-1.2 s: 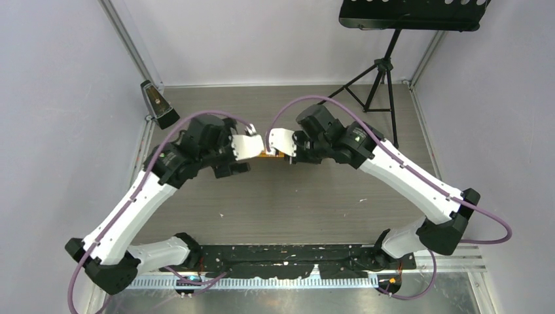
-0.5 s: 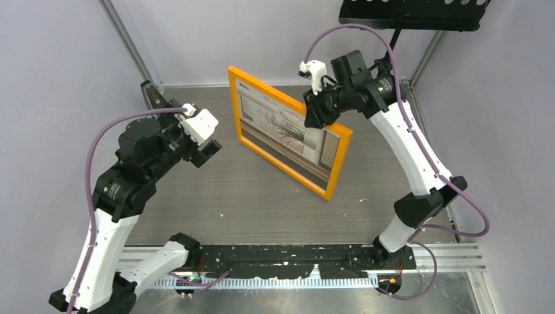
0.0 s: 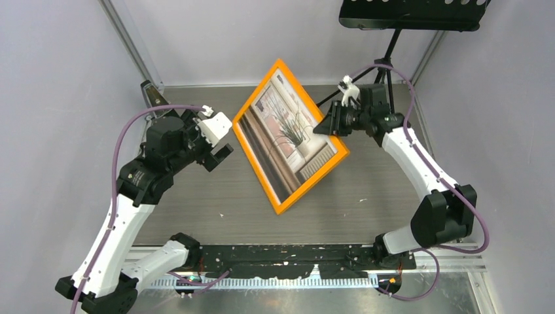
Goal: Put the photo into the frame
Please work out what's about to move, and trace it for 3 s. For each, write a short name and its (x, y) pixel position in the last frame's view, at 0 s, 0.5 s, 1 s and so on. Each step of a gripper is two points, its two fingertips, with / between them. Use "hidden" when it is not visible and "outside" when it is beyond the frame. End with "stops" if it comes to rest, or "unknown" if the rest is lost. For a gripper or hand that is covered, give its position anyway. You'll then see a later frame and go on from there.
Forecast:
orange picture frame with photo: (289, 137) (274, 154) (278, 160) (284, 165) stops
robot's left gripper: (201, 123)/(223, 147) (209, 131)/(229, 154) (212, 134)/(232, 158) (212, 139)/(231, 161) (198, 139)/(222, 156) (174, 147)/(203, 152) (173, 147)/(202, 151)
robot's right gripper: (314, 132)/(318, 132) (304, 156)/(307, 157) (306, 157)/(313, 163) (322, 165)/(338, 167) (337, 149)/(358, 144) (362, 136)/(389, 129) (367, 137)/(395, 132)

